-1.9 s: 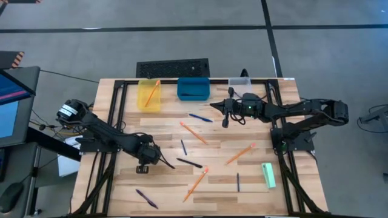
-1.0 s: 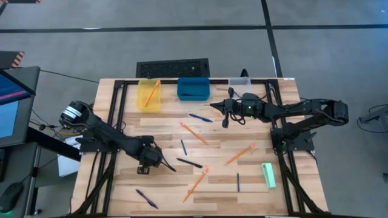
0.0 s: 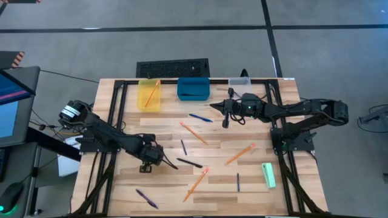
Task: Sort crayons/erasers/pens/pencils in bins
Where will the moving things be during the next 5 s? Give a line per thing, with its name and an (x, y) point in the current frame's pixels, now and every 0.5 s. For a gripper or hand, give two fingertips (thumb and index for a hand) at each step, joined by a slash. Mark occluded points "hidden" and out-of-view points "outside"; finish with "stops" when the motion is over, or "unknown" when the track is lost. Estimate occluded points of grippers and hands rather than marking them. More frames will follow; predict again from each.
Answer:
purple crayon: hidden hidden (184, 127) (187, 125) (189, 123) (192, 121) (192, 121) (191, 121) (191, 121) (190, 121) hidden
robot's left gripper: (154, 155)/(153, 156) (171, 143)/(171, 143) (183, 127)/(183, 127) (189, 120)/(189, 121) (191, 119)/(191, 120) (192, 120)/(192, 121) (192, 120)/(192, 120) (192, 120)/(192, 120) (192, 120)/(192, 121) (192, 118)/(192, 123) (191, 123)/(191, 123)
robot's right gripper: (210, 105)/(210, 105) (203, 118)/(203, 117) (197, 120)/(197, 119) (195, 121)/(196, 114) (194, 119)/(195, 112) (191, 119)/(192, 113) (191, 117)/(192, 114) (188, 119)/(189, 115) (188, 118)/(188, 117) (189, 113)/(189, 112) (207, 92)/(208, 91)

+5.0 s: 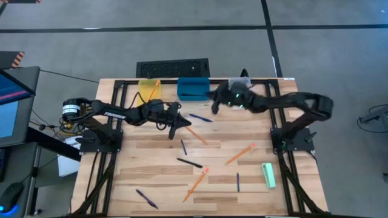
black pen: (190, 163) (190, 163) (190, 163) (190, 163) (190, 163) (190, 163) (190, 163) (190, 163) (190, 163) (190, 162) (189, 154)
robot's left gripper: (191, 123)/(191, 123) (191, 122)/(191, 122) (186, 124)/(186, 124) (183, 128)/(183, 128) (188, 133)/(188, 133) (186, 140)/(186, 140) (187, 154)/(186, 158) (190, 160)/(188, 165) (189, 158)/(188, 162) (186, 158)/(186, 162) (185, 159)/(185, 160)
robot's right gripper: (205, 94)/(205, 93) (238, 83)/(239, 82) (239, 89)/(240, 88) (236, 88)/(239, 87) (236, 82)/(238, 81) (226, 89)/(226, 89) (226, 89)/(226, 89) (225, 93)/(225, 93) (223, 98)/(223, 98) stops

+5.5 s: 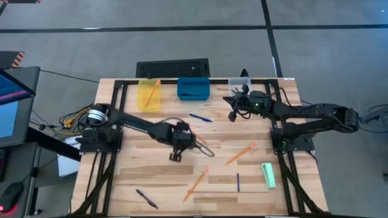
black pen: (189, 145) (192, 107) hidden (194, 87) stops
hand on the left: outside outside (171, 210)/(166, 207) (175, 200)/(169, 197) (174, 199)/(168, 197) (172, 201)/(166, 200) outside outside outside outside outside
robot's left gripper: (185, 142)/(185, 143) (189, 99)/(189, 99) (192, 83)/(193, 83) (192, 88)/(192, 89) (191, 86)/(190, 89) (186, 81)/(186, 81) (187, 95)/(187, 95) (187, 121)/(187, 121) (184, 128)/(184, 128) stops
robot's right gripper: (223, 98)/(223, 98) (223, 99)/(223, 98) (223, 97)/(223, 97) (224, 95)/(224, 94) (224, 94)/(224, 94) (224, 95)/(225, 95) (225, 96)/(225, 95) (222, 98)/(223, 98) (229, 129)/(229, 126) (247, 152)/(246, 144) (248, 153)/(247, 148)

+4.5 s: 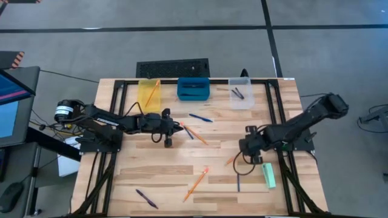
orange pencil with pink eraser: (240, 154) (238, 152) (236, 150) (221, 142) (199, 134) (193, 129) (193, 129) (192, 130) (192, 131) (190, 128) (185, 122)
robot's left gripper: (183, 129)/(183, 129) (183, 127)/(183, 127) (183, 126)/(183, 126) (186, 126)/(187, 128) (190, 126)/(190, 129) (192, 131)/(193, 134) (198, 133)/(198, 136) (196, 135)/(196, 136) (196, 136)/(196, 136) (196, 135)/(196, 135) (192, 127)/(192, 127)
robot's right gripper: (247, 152)/(246, 144) (248, 153)/(247, 148) (244, 150)/(244, 148) (228, 137)/(228, 136) (204, 125)/(204, 125) (195, 123)/(195, 122) (195, 123)/(194, 123) (196, 123)/(195, 123) (196, 124)/(195, 123) (200, 123)/(196, 120) (213, 125)/(211, 119)

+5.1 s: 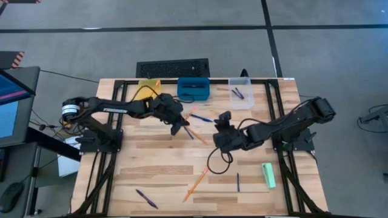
orange pencil with pink eraser: (184, 121) (165, 98) (154, 86) (150, 80) (152, 81) (152, 82) (152, 83) (151, 86) (152, 89) stops
robot's left gripper: (189, 123)/(189, 124) (168, 101)/(168, 101) (152, 84)/(152, 85) (152, 81)/(152, 82) (153, 82)/(153, 82) (153, 83)/(153, 83) (153, 84)/(153, 84) (152, 88)/(152, 88) (150, 89)/(152, 90) (150, 83)/(153, 86) (151, 85)/(154, 86)
robot's right gripper: (215, 125)/(215, 120) (221, 121)/(221, 120) (219, 112)/(219, 112) (219, 111)/(219, 111) (220, 112)/(220, 112) stops

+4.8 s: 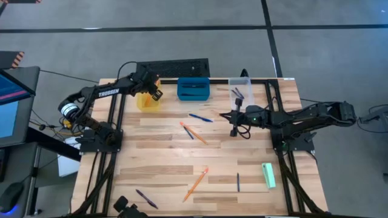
robot's left gripper: (153, 85)/(155, 87) (151, 85)/(153, 87) (156, 79)/(156, 80) (172, 88)/(172, 88) (174, 107)/(174, 107) (175, 113)/(175, 113) (175, 115)/(175, 115) (175, 116)/(175, 116) (176, 125)/(176, 125) (176, 130)/(176, 130) (175, 132)/(175, 132)
robot's right gripper: (220, 114)/(220, 114) (220, 115)/(220, 114) (219, 114)/(219, 114) (219, 115)/(219, 115) (219, 115)/(219, 114) (217, 120)/(218, 119) (220, 130)/(221, 128) (218, 141)/(220, 135) (210, 158)/(212, 148) (204, 171)/(205, 161) (209, 176)/(207, 165)

